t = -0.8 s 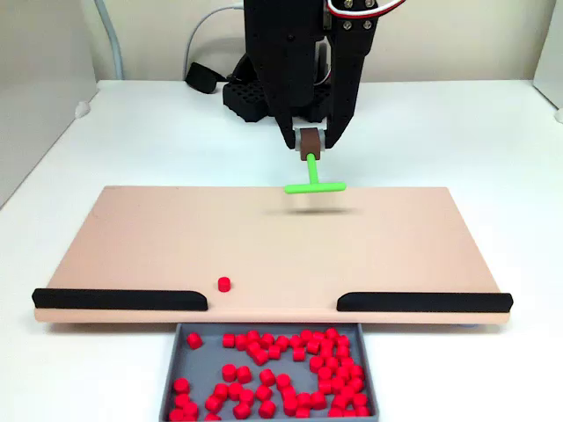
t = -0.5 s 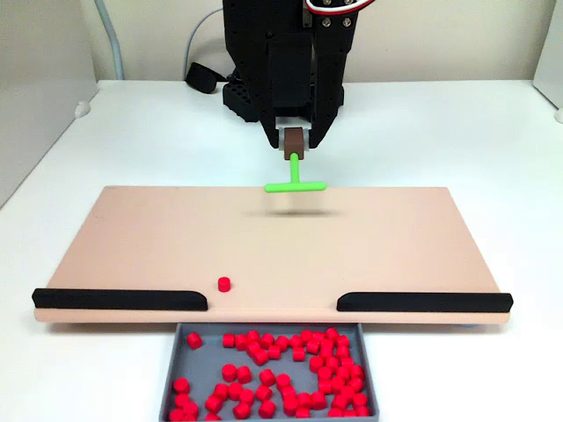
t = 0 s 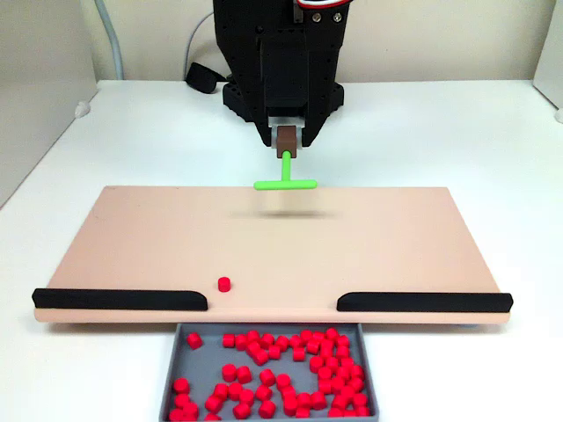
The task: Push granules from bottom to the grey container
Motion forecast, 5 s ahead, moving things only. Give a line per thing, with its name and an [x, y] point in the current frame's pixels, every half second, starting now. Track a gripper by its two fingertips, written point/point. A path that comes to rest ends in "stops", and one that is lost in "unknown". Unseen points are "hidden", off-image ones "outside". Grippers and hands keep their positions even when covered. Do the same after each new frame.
green T-shaped pusher with brown handle: [286, 160] [285, 158] [281, 155] [280, 150] [280, 147] [281, 147] [280, 147] [273, 166] [259, 204] [251, 229] [249, 237]
black robot gripper: [269, 144]/[304, 144] [267, 142]/[303, 142] [265, 140]/[300, 140] [264, 136]/[300, 136] [264, 134]/[300, 134] [264, 134]/[300, 134] [263, 134]/[300, 134] [255, 152]/[292, 152] [240, 188]/[277, 187] [231, 211]/[269, 211] [229, 219]/[267, 219]

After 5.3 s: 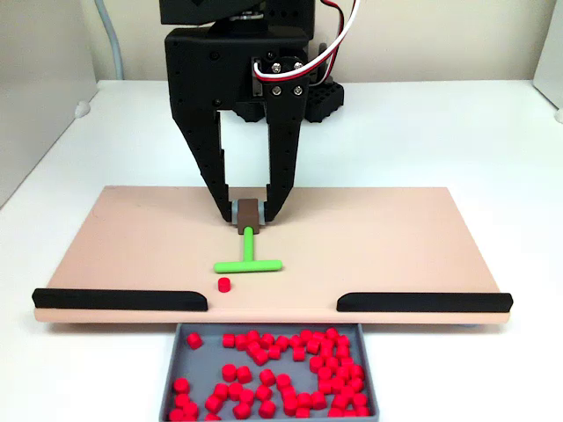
green T-shaped pusher with brown handle: [248, 237] [248, 237] [244, 244] [245, 254] [257, 263] [264, 269] [268, 280] [271, 297] [275, 252] [273, 167] [271, 111]
red cylindrical granule: [224, 284] [224, 284] [224, 285] [223, 294] [225, 305] [230, 375] stops
black robot gripper: [229, 220]/[267, 220] [229, 220]/[267, 220] [225, 226]/[263, 226] [226, 234]/[265, 234] [237, 242]/[277, 242] [244, 248]/[284, 248] [247, 258]/[289, 258] [248, 273]/[291, 273] [251, 232]/[294, 231] [251, 153]/[293, 152] [251, 102]/[290, 102]

